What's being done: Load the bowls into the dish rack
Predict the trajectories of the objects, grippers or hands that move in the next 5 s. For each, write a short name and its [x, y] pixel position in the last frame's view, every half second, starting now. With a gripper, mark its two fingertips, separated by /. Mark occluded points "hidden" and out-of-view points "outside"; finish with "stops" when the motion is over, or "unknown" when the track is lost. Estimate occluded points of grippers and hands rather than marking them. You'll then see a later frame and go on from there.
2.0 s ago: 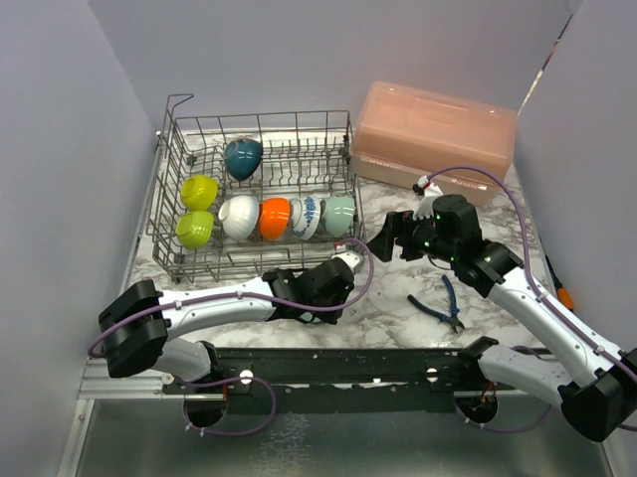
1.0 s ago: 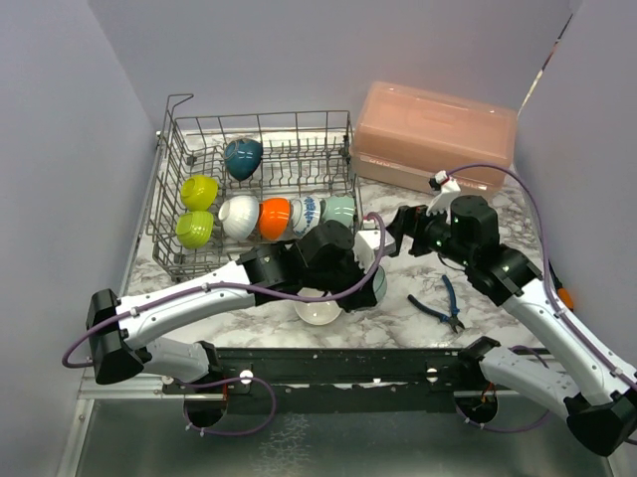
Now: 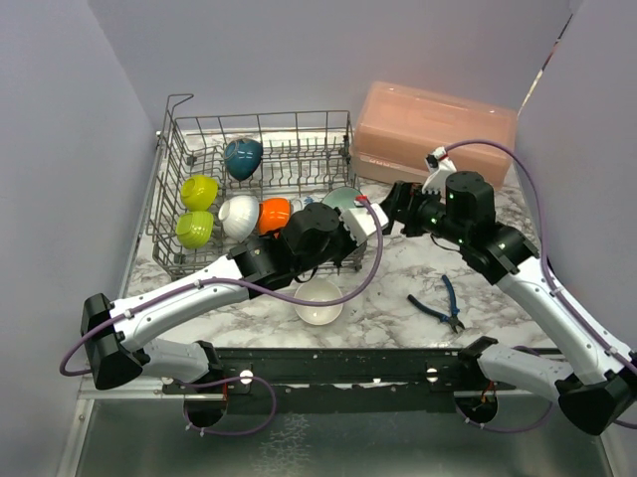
pale green bowl: [344, 210] [349, 211] [354, 212] [356, 218] [356, 224] [356, 221] [356, 220] [356, 219] [347, 217] [319, 199] [297, 179]
robot's left gripper: [360, 234]/[360, 234] [362, 235]/[362, 235] [365, 225]/[372, 240] [361, 208]/[386, 242] [317, 194]/[348, 206] [338, 229]/[357, 232] [347, 225]/[358, 227] [348, 226]/[357, 227] [339, 221]/[349, 222] [309, 206]/[322, 204] [283, 182]/[303, 182]
robot's right gripper: [364, 215]/[392, 215] [353, 212]/[374, 211] [366, 215]/[367, 215] [368, 220]/[368, 220] [370, 223]/[370, 223] [369, 216]/[369, 216] [366, 214]/[366, 214] [364, 214]/[367, 213] [353, 216]/[376, 210] [352, 218]/[378, 215] [352, 237]/[361, 236]

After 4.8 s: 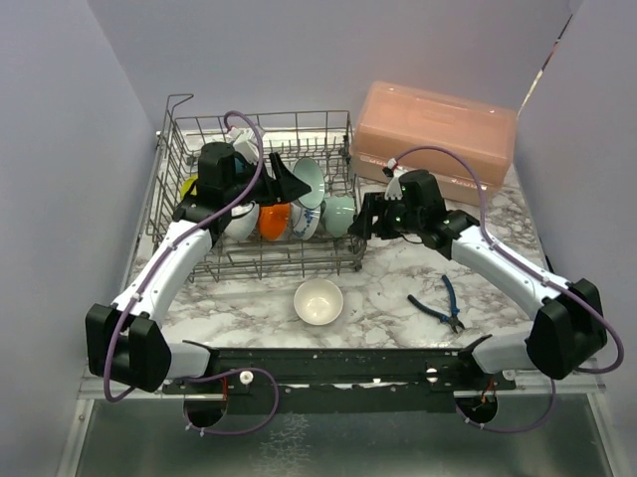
pale green bowl: [306, 183] [283, 174] hidden hidden hidden hidden hidden hidden hidden hidden hidden
robot's left gripper: [294, 189]/[310, 188] [268, 177]/[290, 179] [249, 181]/[273, 185] [245, 171]/[269, 175] [263, 149]/[287, 155] [266, 145]/[288, 153] [264, 150]/[285, 158] [267, 151]/[289, 159] [260, 149]/[282, 154] [264, 153]/[285, 158] [266, 154]/[286, 160]
robot's right gripper: [349, 230]/[369, 229] [354, 238]/[359, 238] [351, 244]/[356, 243] [345, 244]/[365, 238] [348, 238]/[374, 232] stops

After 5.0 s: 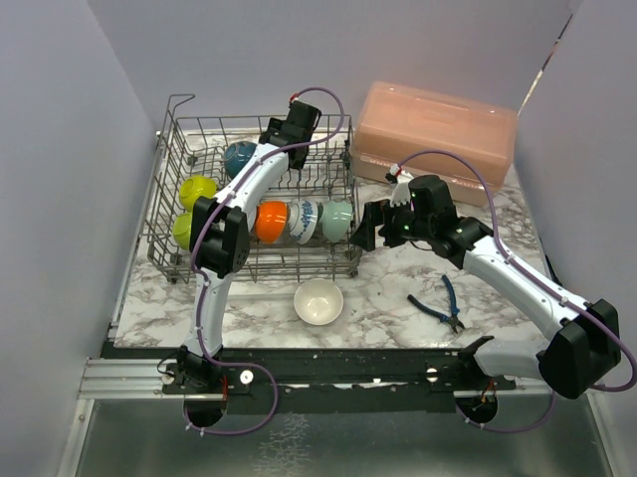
robot's left gripper: [266, 154]/[286, 160] [270, 158]/[290, 165] [269, 160]/[289, 167] [268, 160]/[288, 166] [267, 161]/[294, 169] [268, 157]/[299, 164] [278, 145]/[305, 151] [277, 153]/[295, 157] [276, 154]/[294, 157] [273, 155]/[294, 159] [274, 148]/[305, 153]

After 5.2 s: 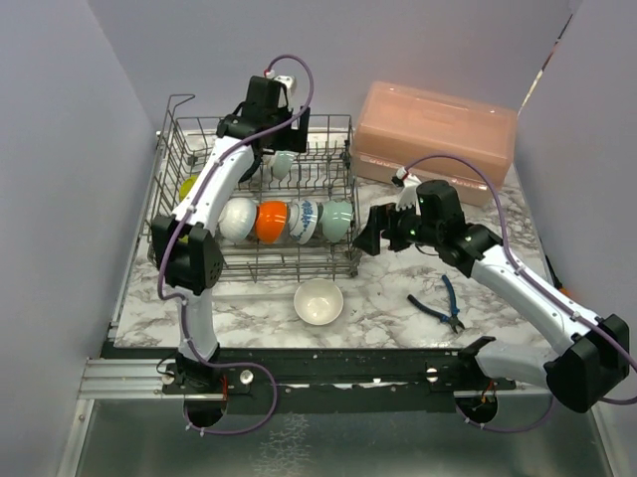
robot's left gripper: [272, 140]/[305, 145] [247, 169]/[283, 174] [259, 243]/[285, 243] [263, 271]/[287, 272] [268, 282]/[288, 284] [281, 302]/[304, 304] [298, 302]/[318, 300] [300, 304]/[321, 303] [310, 300]/[326, 304] [337, 317]/[356, 327] [377, 320]/[394, 333]
robot's right gripper: [354, 242]/[380, 234] [360, 261]/[384, 252] [359, 273]/[380, 264] [357, 289]/[374, 280] [356, 294]/[372, 285] [355, 299]/[371, 293] [356, 298]/[372, 292] [357, 297]/[373, 292] [359, 294]/[376, 288] [372, 283]/[394, 281] [374, 286]/[397, 286]

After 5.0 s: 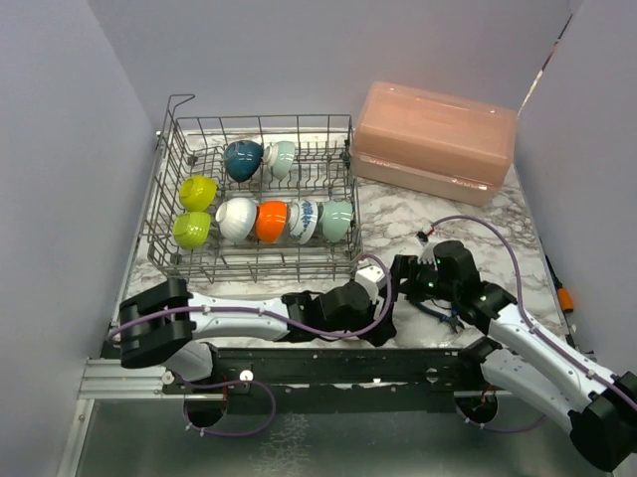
cream bowl: hidden [353, 317] [360, 309] [368, 302] [370, 284] [360, 252] [349, 228] [342, 218] [338, 216] [327, 212] [306, 199]
robot's left gripper: [375, 317]/[396, 332] [336, 290]/[369, 304] [326, 262]/[360, 269] [325, 250]/[356, 253] [324, 229]/[349, 227] [315, 221]/[333, 216] [315, 223]/[333, 219] [322, 228]/[338, 222] [328, 226]/[339, 221] [320, 223]/[331, 217] [290, 211]/[304, 204]
robot's right gripper: [373, 288]/[396, 288] [365, 304]/[380, 303] [370, 307]/[371, 307] [379, 301]/[379, 301] [386, 276]/[386, 276] [374, 249]/[375, 249] [360, 223]/[361, 223] [351, 212]/[352, 212] [348, 211]/[349, 211] [338, 206]/[359, 200] [352, 220]/[370, 219]

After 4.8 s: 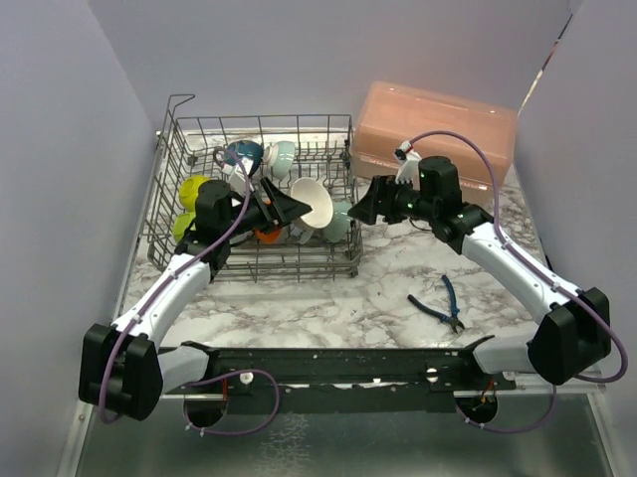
cream bowl: [311, 204] [299, 191] [287, 179] [275, 167] [296, 153] [312, 150] hidden hidden hidden hidden [317, 159]
robot's left gripper: [299, 215]/[312, 207] [277, 195]/[295, 191] [262, 189]/[284, 188] [258, 173]/[282, 174] [278, 159]/[303, 162] [294, 150]/[320, 157] [300, 143]/[325, 151] [302, 151]/[325, 159] stops
robot's right gripper: [349, 212]/[371, 209] [351, 236]/[357, 236] [346, 247]/[348, 247] [341, 251]/[356, 246] [347, 246]/[370, 240] [356, 243]/[381, 237] stops

